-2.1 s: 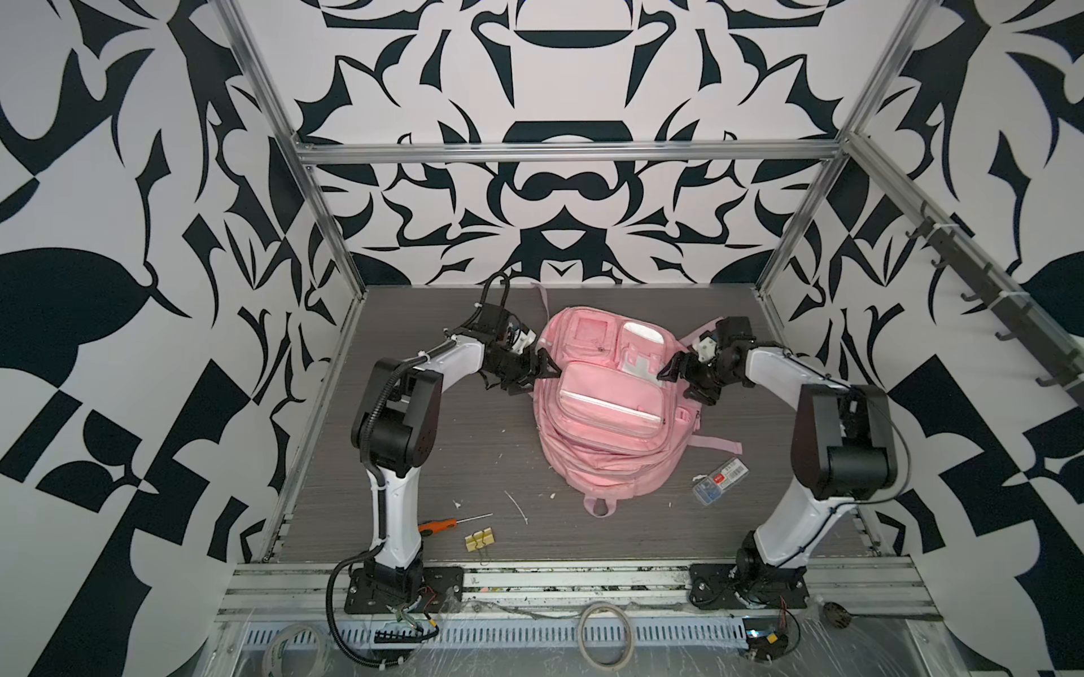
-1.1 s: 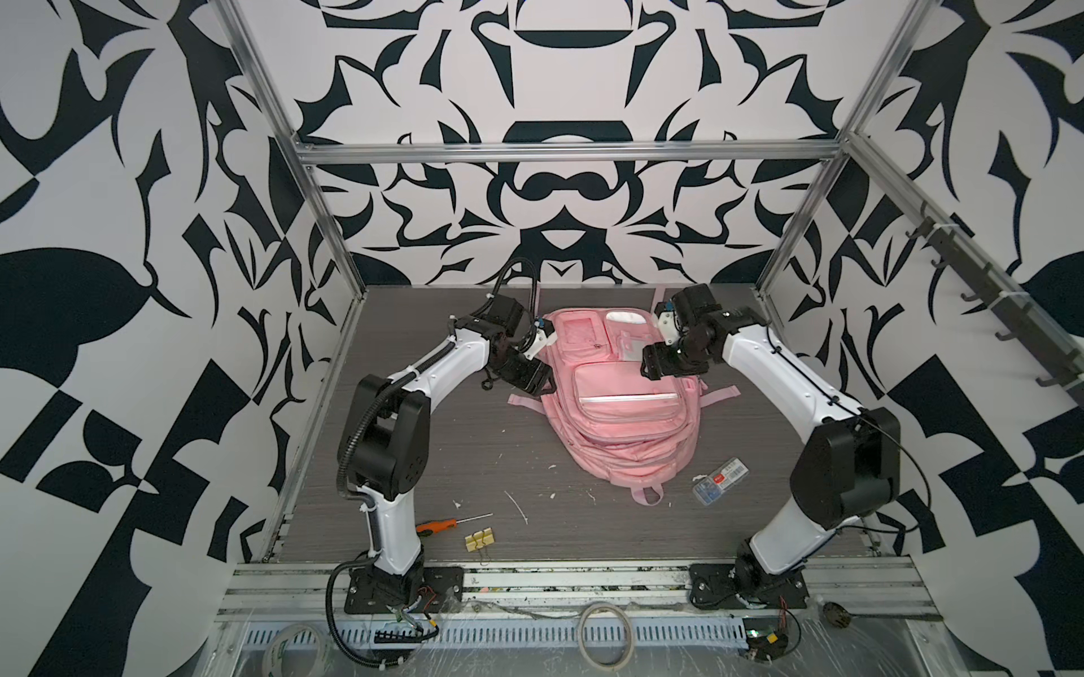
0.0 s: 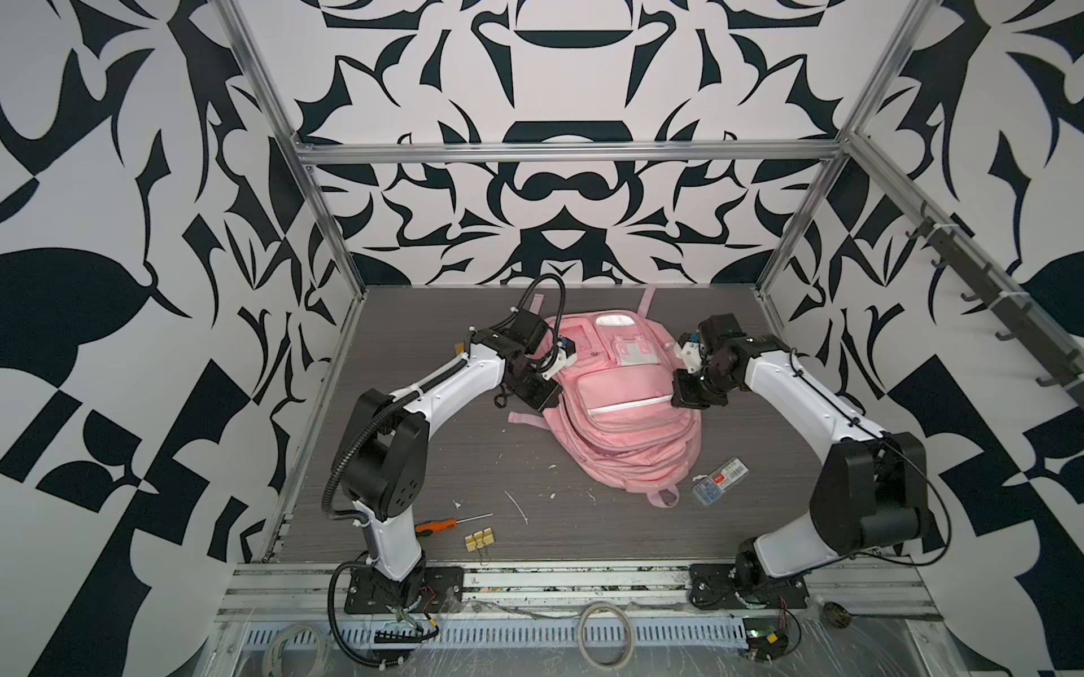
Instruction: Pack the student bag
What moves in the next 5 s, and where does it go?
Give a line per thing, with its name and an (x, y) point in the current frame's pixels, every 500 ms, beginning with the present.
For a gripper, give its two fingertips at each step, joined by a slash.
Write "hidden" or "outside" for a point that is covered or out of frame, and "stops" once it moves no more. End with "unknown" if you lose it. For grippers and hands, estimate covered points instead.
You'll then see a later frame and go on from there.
pink backpack: (622, 399) (634, 410) (623, 416) (623, 416) (627, 412) (632, 397) (635, 388) (636, 385) stops
clear plastic stationery case: (720, 481) (742, 484) (749, 486) stops
robot's left gripper: (556, 404)/(557, 405) (570, 455)/(575, 460) (504, 409)/(539, 408) (503, 415)/(534, 398) (543, 412)/(543, 412) (552, 400)/(553, 399) (556, 394)/(557, 393) (562, 394)/(563, 393) (570, 397)/(571, 396) stops
robot's right gripper: (672, 403)/(673, 403) (670, 401)/(678, 402) (614, 415)/(640, 411) (574, 445)/(594, 442) (585, 447)/(597, 446) (591, 404)/(604, 404) (606, 425)/(621, 425) (590, 424)/(609, 428) (604, 428)/(624, 435) (622, 425)/(629, 429) (625, 427)/(628, 428)

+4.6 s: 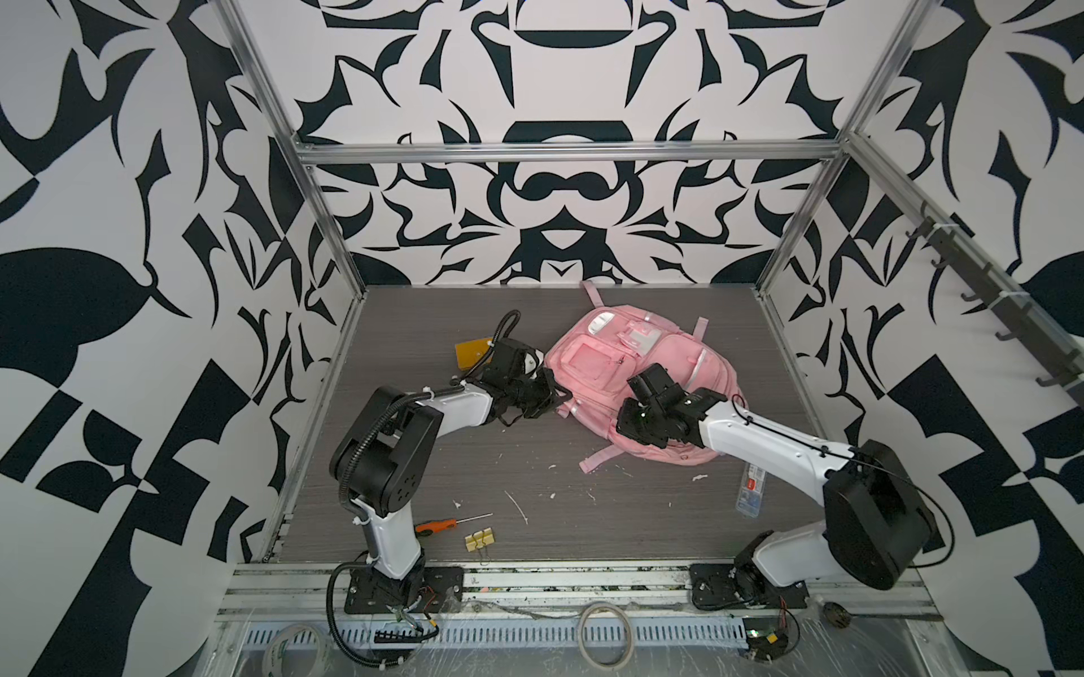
pink backpack: (642, 384) (644, 384) (645, 384) (645, 384) (646, 381) (647, 379) (642, 378) (635, 378) (632, 375) (625, 368) (622, 365)
robot's left gripper: (571, 397)/(572, 396) (572, 397)/(573, 396) (573, 396)/(574, 395) (574, 395)/(575, 395) (555, 382)/(556, 381) (557, 342)/(565, 336) (562, 410)/(590, 391) (588, 402)/(597, 390) (577, 378)/(578, 377) (548, 349)/(548, 349) (548, 383)/(576, 364)
robot's right gripper: (622, 425)/(627, 427) (625, 428)/(628, 429) (618, 435)/(630, 434) (629, 435)/(631, 434) (648, 437)/(649, 437) (659, 426)/(661, 426) (616, 418)/(618, 418) (599, 416)/(600, 415) (617, 408)/(618, 408) (649, 404)/(651, 404) (633, 403)/(634, 403)

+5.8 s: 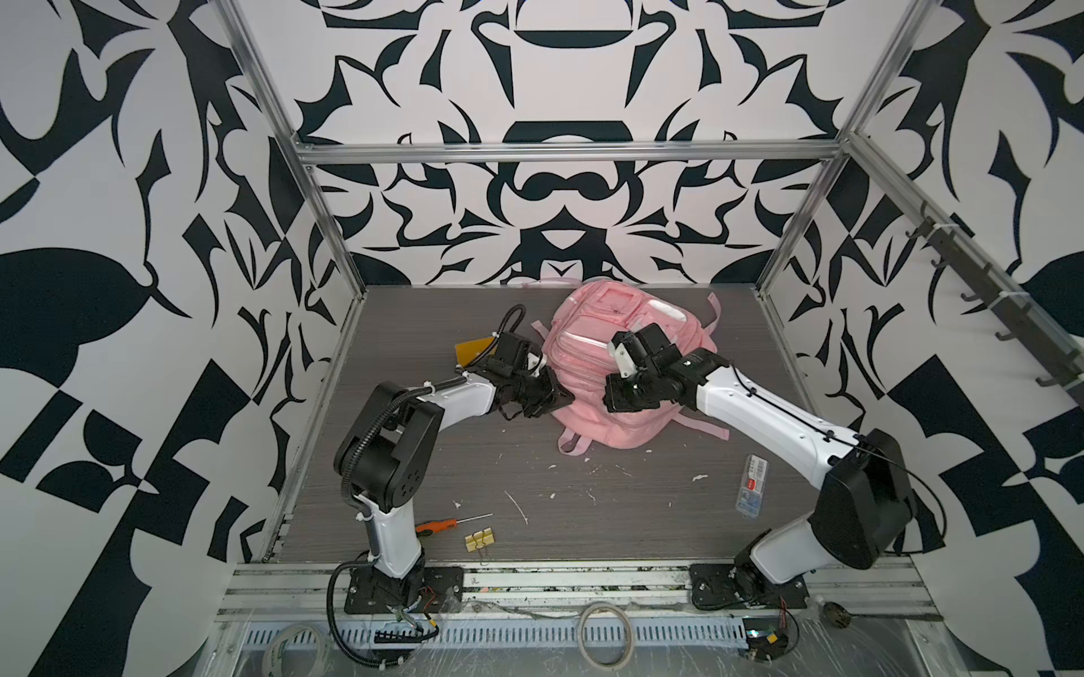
pink backpack: (623, 364) (626, 368) (621, 364) (617, 361) (610, 359) stops
robot's left gripper: (571, 401)/(574, 398) (535, 403)/(560, 380) (549, 436)/(575, 411) (563, 412)/(564, 410) (547, 393)/(548, 391) (545, 395)/(546, 393) (532, 401)/(533, 399) (533, 402)/(534, 400) (535, 404)/(536, 402) (545, 409)/(546, 407) (547, 410)/(548, 408)
robot's right gripper: (603, 402)/(605, 401) (620, 404)/(621, 404) (602, 393)/(604, 393) (607, 401)/(609, 401) (654, 400)/(655, 400) (675, 389)/(676, 390) (693, 382)/(704, 381) (639, 387)/(659, 371) (626, 396)/(641, 381) (620, 397)/(630, 388) (624, 396)/(626, 393)

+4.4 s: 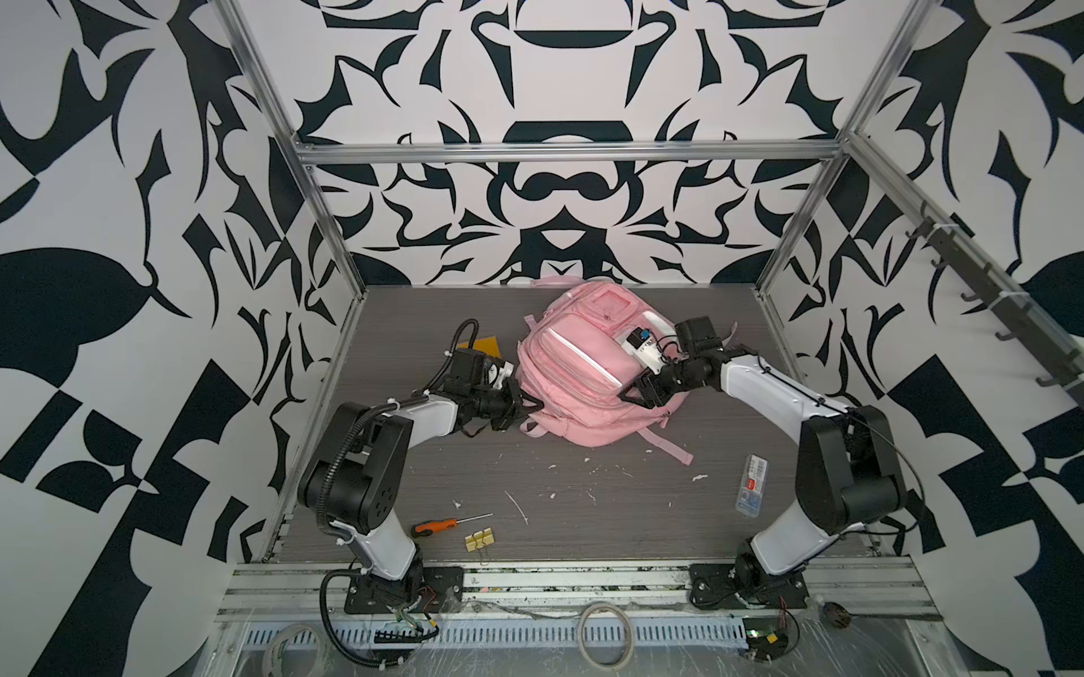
pink backpack: (600, 362) (601, 362) (606, 362) (628, 367) stops
robot's left gripper: (542, 408)/(544, 407) (547, 410)/(548, 408) (557, 408)/(559, 406) (571, 402)/(572, 400) (569, 413)/(570, 411) (555, 411)/(581, 419) (550, 414)/(577, 422) (561, 402)/(583, 408) (570, 391)/(588, 396) (573, 396)/(587, 400) (582, 394)/(583, 394)
robot's right gripper: (620, 397)/(632, 385) (622, 397)/(625, 394) (621, 399)/(622, 398) (600, 403)/(601, 402) (589, 374)/(591, 374) (589, 374)/(590, 374) (579, 371)/(597, 377) (602, 406)/(627, 391) (606, 411)/(617, 398) (611, 402)/(612, 400) (612, 399)/(614, 397)

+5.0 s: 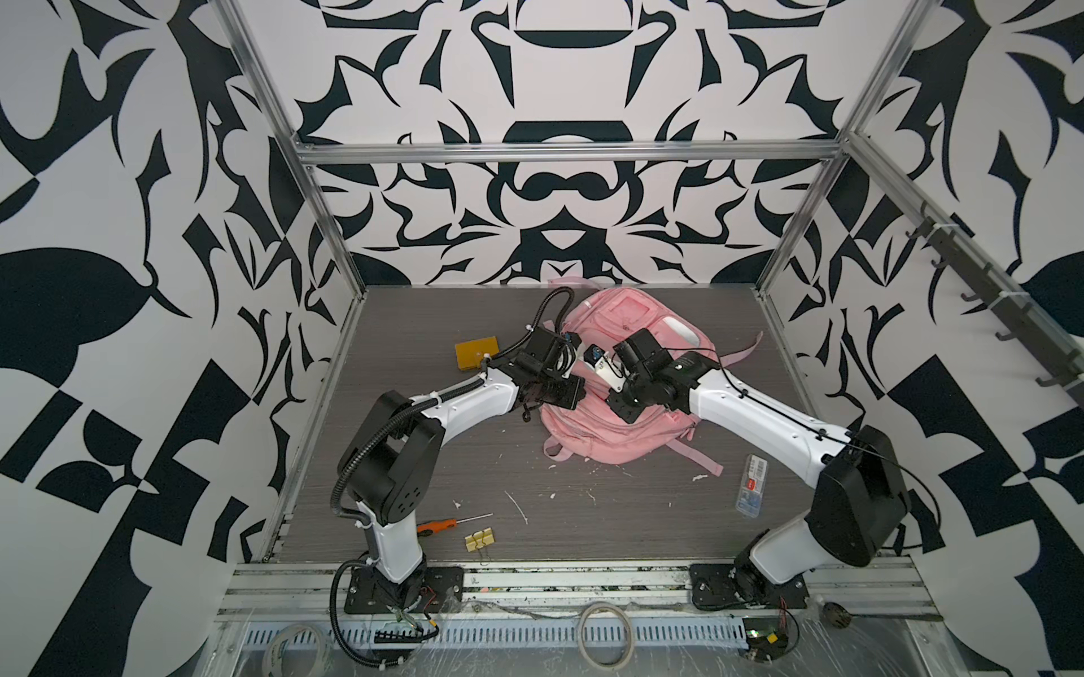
pink backpack: (627, 376) (617, 380) (617, 387) (621, 396) stops
yellow wallet: (476, 352) (476, 352) hidden hidden hidden hidden hidden (486, 354) (486, 363) (487, 378) (488, 393)
robot's left gripper: (582, 394)/(583, 394) (558, 384)/(559, 385) (546, 372)/(547, 372) (555, 372)/(556, 373) (566, 360)/(567, 361) (550, 351)/(567, 362) (458, 343)/(496, 335) (456, 349)/(490, 337) (468, 356)/(503, 346) (465, 399)/(501, 389) (470, 375)/(508, 369)
robot's right gripper: (612, 399)/(614, 397) (612, 397)/(613, 395) (624, 389)/(625, 387) (646, 385)/(647, 382) (648, 391)/(649, 388) (649, 387)/(650, 385) (646, 381)/(647, 378) stops

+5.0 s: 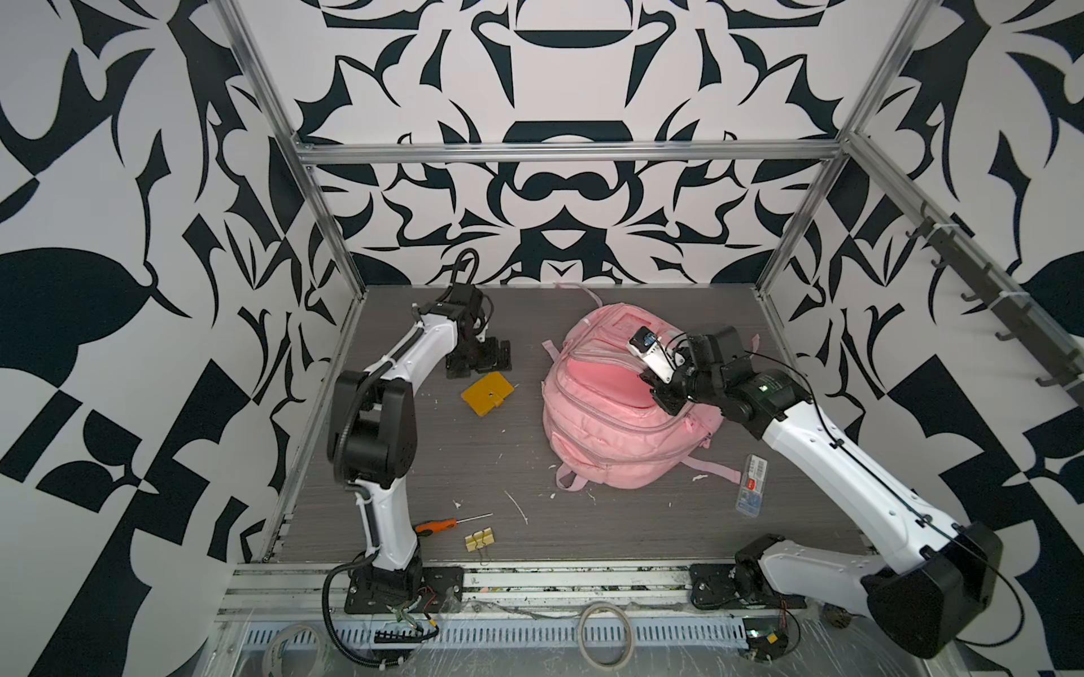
yellow wallet: (488, 393) (486, 394) (493, 399) (500, 398) (514, 402) (576, 411) (598, 410) (600, 389) (609, 384) stops
robot's left gripper: (470, 375)/(508, 369) (473, 382)/(509, 384) (477, 413)/(504, 414) (492, 416)/(493, 416) (496, 420)/(498, 420) (571, 436)/(572, 436) (589, 431)/(590, 430) (594, 401)/(595, 400) (593, 386)/(605, 377) (604, 392)/(619, 383) (567, 352)/(600, 372)

